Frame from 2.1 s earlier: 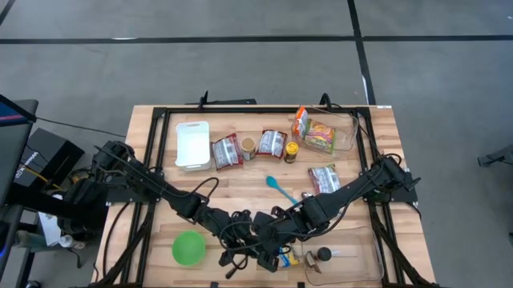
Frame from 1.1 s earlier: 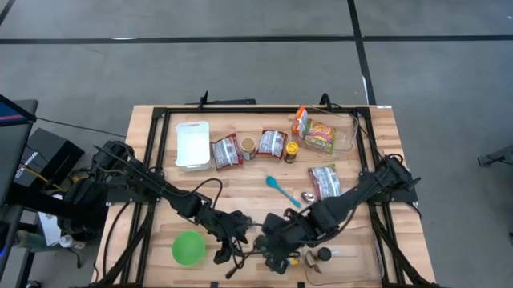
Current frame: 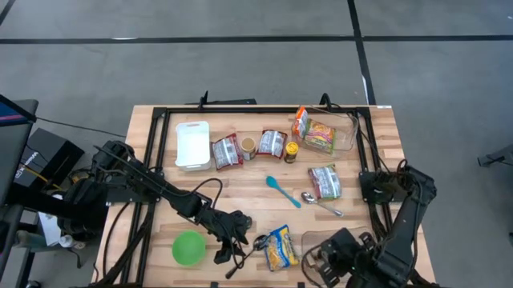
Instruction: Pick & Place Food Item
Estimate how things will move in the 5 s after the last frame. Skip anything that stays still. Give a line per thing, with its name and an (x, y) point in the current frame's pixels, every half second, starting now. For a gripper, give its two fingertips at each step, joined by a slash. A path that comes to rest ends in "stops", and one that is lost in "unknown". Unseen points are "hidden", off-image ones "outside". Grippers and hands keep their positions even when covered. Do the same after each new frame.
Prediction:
robot's left gripper: (247, 246)/(245, 256) (247, 246)/(245, 256) (248, 244)/(246, 254) (248, 244)/(246, 254) (248, 244)/(246, 254) (248, 244)/(246, 254) (248, 244)/(246, 254) (248, 244)/(246, 254) (248, 244)/(246, 254) (248, 243)/(245, 253) (241, 232)/(237, 243)
robot's right gripper: (329, 256)/(335, 252) (344, 268)/(351, 264) (334, 268)/(341, 265) (333, 268)/(340, 265) (336, 263)/(342, 260) (334, 260)/(341, 257) (333, 260)/(342, 256) (332, 262)/(344, 256) (334, 263)/(346, 257) (318, 247)/(325, 243) (297, 226)/(302, 223)

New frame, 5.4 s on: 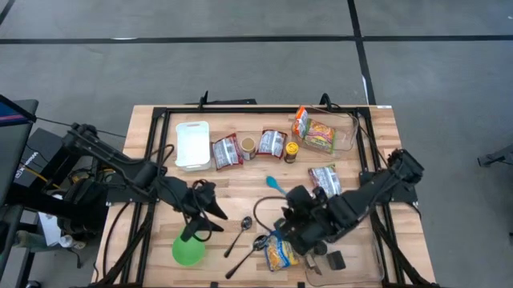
robot's left gripper: (227, 218)/(224, 229) (220, 190)/(222, 201) stops
robot's right gripper: (283, 208)/(287, 204) (282, 187)/(287, 184) (293, 168)/(298, 166) (294, 158)/(300, 156) (292, 141)/(297, 139) (295, 144)/(299, 143) (294, 149)/(299, 147) (293, 149)/(301, 146) (285, 146)/(299, 142) (285, 145)/(299, 141) (283, 149)/(297, 146)

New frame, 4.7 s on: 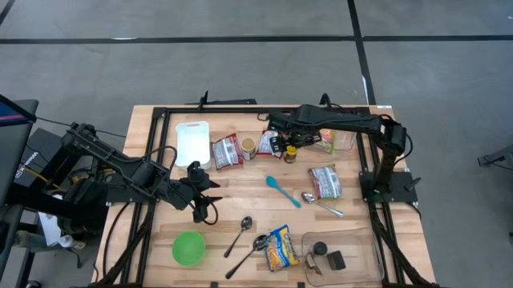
robot's right gripper: (285, 148)/(299, 145) (283, 149)/(297, 146) (283, 152)/(297, 151) (283, 151)/(297, 150) (285, 151)/(295, 150) (285, 151)/(295, 150) (285, 151)/(295, 150) (288, 156)/(298, 153) (284, 172)/(293, 164) (287, 196)/(292, 183) (298, 220)/(299, 206)

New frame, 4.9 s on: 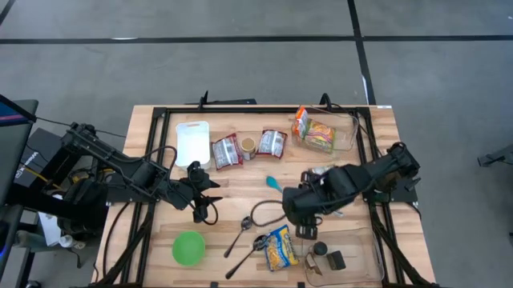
yellow-lidded spice jar: hidden hidden hidden hidden hidden hidden hidden (347, 261) (353, 262) (356, 259) (358, 257)
robot's right gripper: (296, 218)/(298, 203) (304, 235)/(305, 220) (311, 243)/(312, 228) (313, 245)/(313, 229) (318, 249)/(316, 233) (330, 257)/(323, 241) (349, 268)/(336, 254) (359, 277)/(347, 262) (365, 277)/(355, 262) (366, 272)/(357, 257) (364, 267)/(358, 252)

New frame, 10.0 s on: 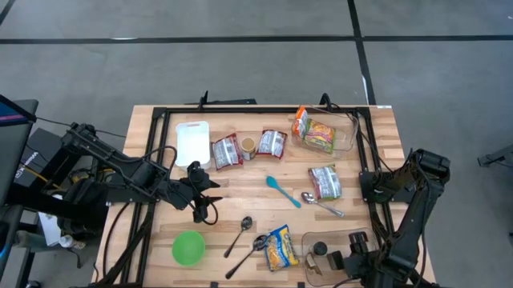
robot's right gripper: (356, 274)/(352, 258) (356, 277)/(351, 259) (357, 281)/(349, 256) (358, 285)/(348, 259) (348, 270)/(336, 243) (319, 243)/(312, 217) (287, 223)/(287, 198) (278, 211)/(285, 189) (285, 202)/(299, 186) (305, 212)/(318, 194) (305, 212)/(320, 199)

